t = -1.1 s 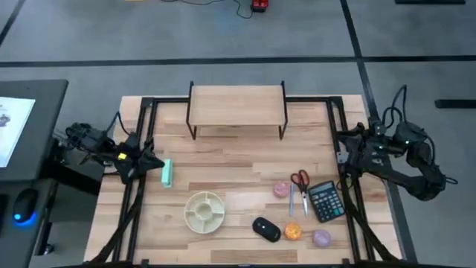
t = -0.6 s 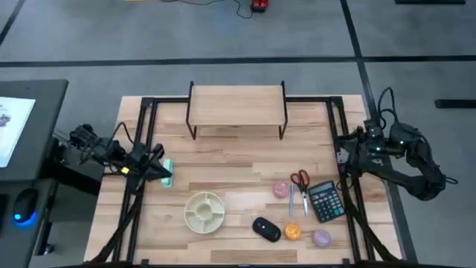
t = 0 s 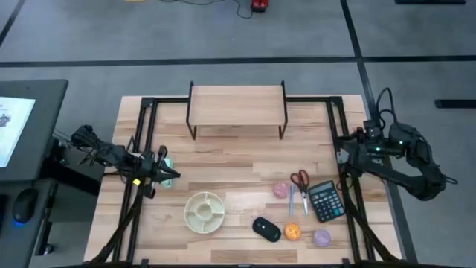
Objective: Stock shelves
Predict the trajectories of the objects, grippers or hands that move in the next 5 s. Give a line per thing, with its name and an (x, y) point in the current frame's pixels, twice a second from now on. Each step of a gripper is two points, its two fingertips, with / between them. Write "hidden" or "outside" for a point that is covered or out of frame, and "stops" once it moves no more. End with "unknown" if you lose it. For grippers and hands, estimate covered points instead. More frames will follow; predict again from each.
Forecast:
left gripper: (181, 176)/(181, 175) (184, 176)/(184, 174) (189, 164)/(189, 162) (190, 157)/(190, 156) stops
right gripper: (336, 138)/(335, 143) (336, 138)/(335, 143) (336, 138)/(335, 143) (336, 138)/(335, 143) (337, 136)/(336, 142) (338, 128)/(338, 136) (331, 130)/(331, 138) (317, 138)/(317, 146) (303, 146)/(304, 154) (297, 150)/(298, 157) (297, 150)/(298, 157)

